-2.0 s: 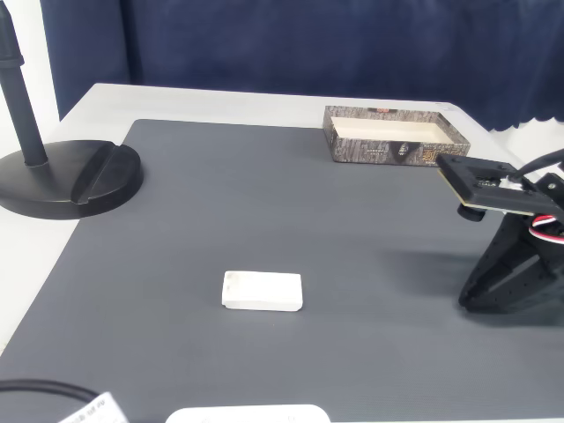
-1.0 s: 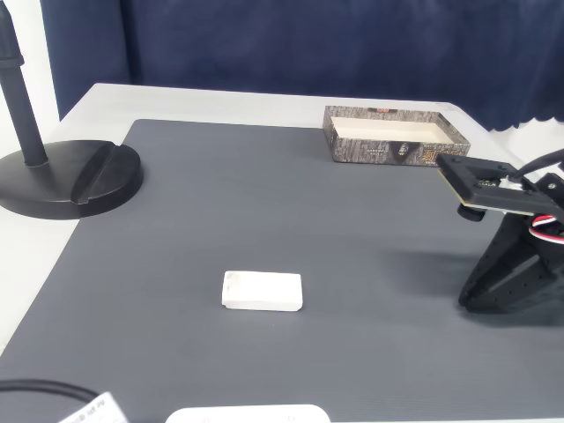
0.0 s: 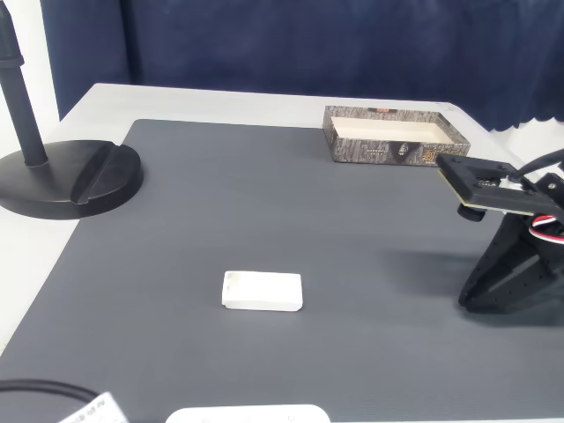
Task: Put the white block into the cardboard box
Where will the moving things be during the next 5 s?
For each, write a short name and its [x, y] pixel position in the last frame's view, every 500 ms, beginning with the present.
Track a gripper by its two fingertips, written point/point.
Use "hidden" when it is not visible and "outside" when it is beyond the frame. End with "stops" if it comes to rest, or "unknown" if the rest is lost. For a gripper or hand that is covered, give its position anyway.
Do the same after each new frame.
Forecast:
black robot gripper: [467, 308]/[461, 301] [468, 309]/[461, 302] [469, 310]/[462, 303] [468, 303]/[462, 296] [468, 295]/[461, 288] [467, 286]/[461, 279] [458, 273]/[451, 266] [446, 259]/[440, 251] [416, 252]/[410, 244] [386, 246]/[381, 238] [356, 241]/[350, 233]

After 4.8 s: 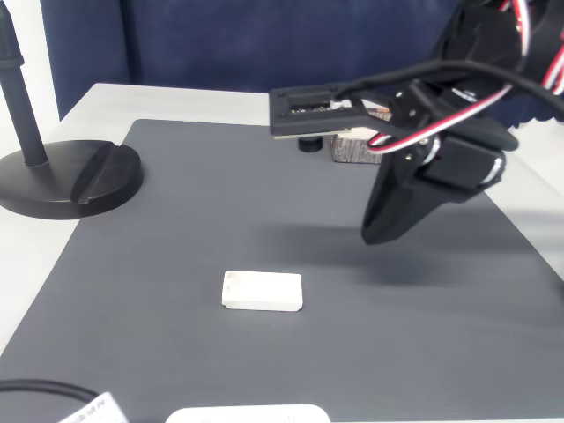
black robot gripper: [368, 241]/[363, 234] [336, 241]/[331, 233] [304, 240]/[299, 232] [279, 240]/[273, 232] [280, 247]/[273, 240] [280, 255]/[273, 246] [279, 272]/[269, 245] [279, 286]/[267, 245] [281, 294]/[270, 248] [284, 302]/[272, 251] [285, 309]/[274, 255]

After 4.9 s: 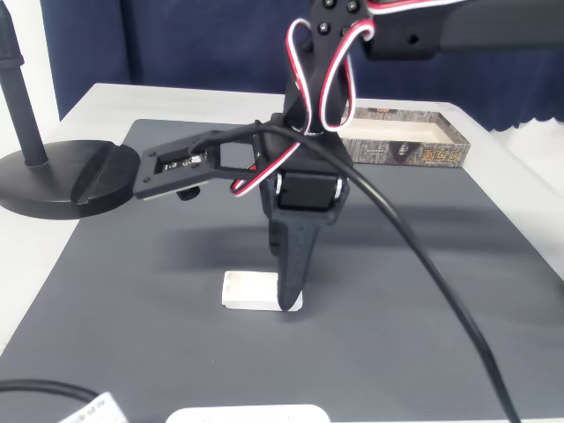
black robot gripper: [285, 308]/[274, 254] [283, 312]/[272, 258] [280, 316]/[271, 263] [271, 318]/[263, 265] [260, 319]/[255, 267] [254, 319]/[250, 268] [252, 318]/[248, 269] [251, 318]/[247, 271] [252, 317]/[247, 273] [255, 315]/[250, 276] [259, 313]/[254, 279]

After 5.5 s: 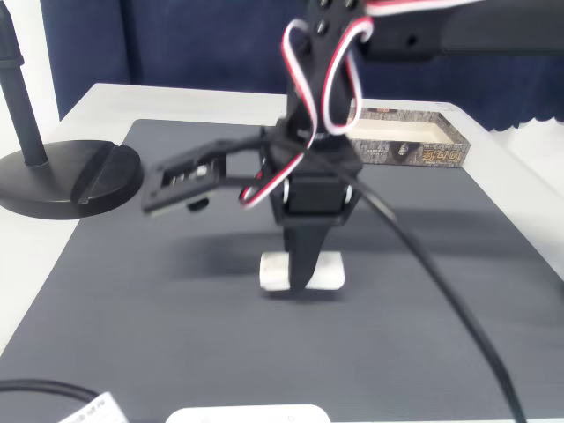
white block: [301, 271] [336, 217] [371, 163] [405, 109] [410, 103] [414, 97] [410, 106] [399, 124] [395, 128] [392, 132] [388, 136]
black robot gripper: [296, 292]/[292, 259] [330, 234]/[327, 207] [365, 176]/[363, 154] [399, 118]/[398, 101] [405, 112]/[404, 95] [410, 106]/[409, 90] [407, 115]/[404, 97] [397, 133]/[391, 114] [394, 137]/[387, 117] [391, 141]/[384, 121] [388, 144]/[380, 125]

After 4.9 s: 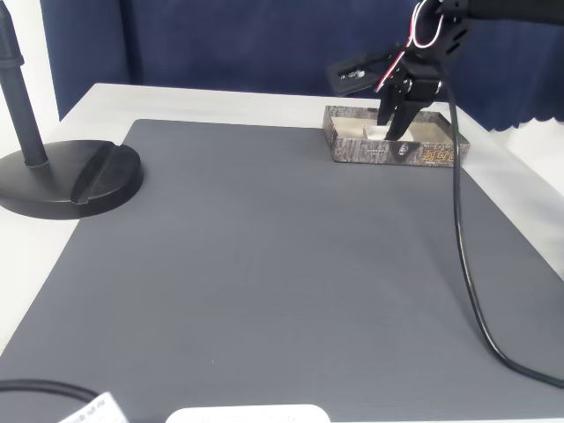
black robot gripper: [389, 144]/[381, 124] [386, 144]/[378, 126] [384, 145]/[375, 127] [377, 134]/[371, 120] [370, 124]/[367, 114] [346, 136]/[343, 127] [326, 157]/[323, 148] [328, 191]/[325, 182] [352, 227]/[348, 219] [376, 263]/[371, 256] [391, 266]/[385, 258]

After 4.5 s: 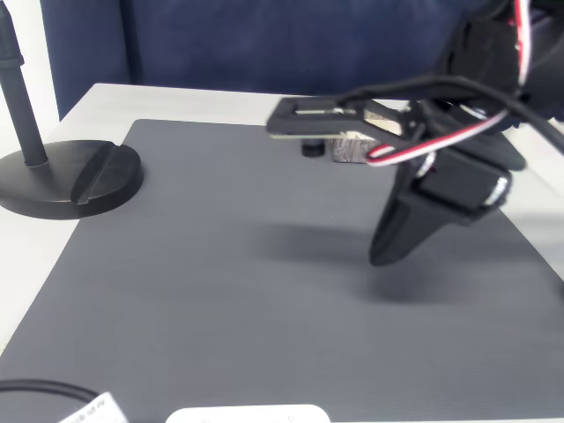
black robot gripper: [376, 263]/[371, 256] [391, 266]/[385, 258] [405, 268]/[399, 260] [416, 269]/[410, 261] [425, 271]/[418, 264] [436, 279]/[429, 271] [446, 287]/[439, 279] stops

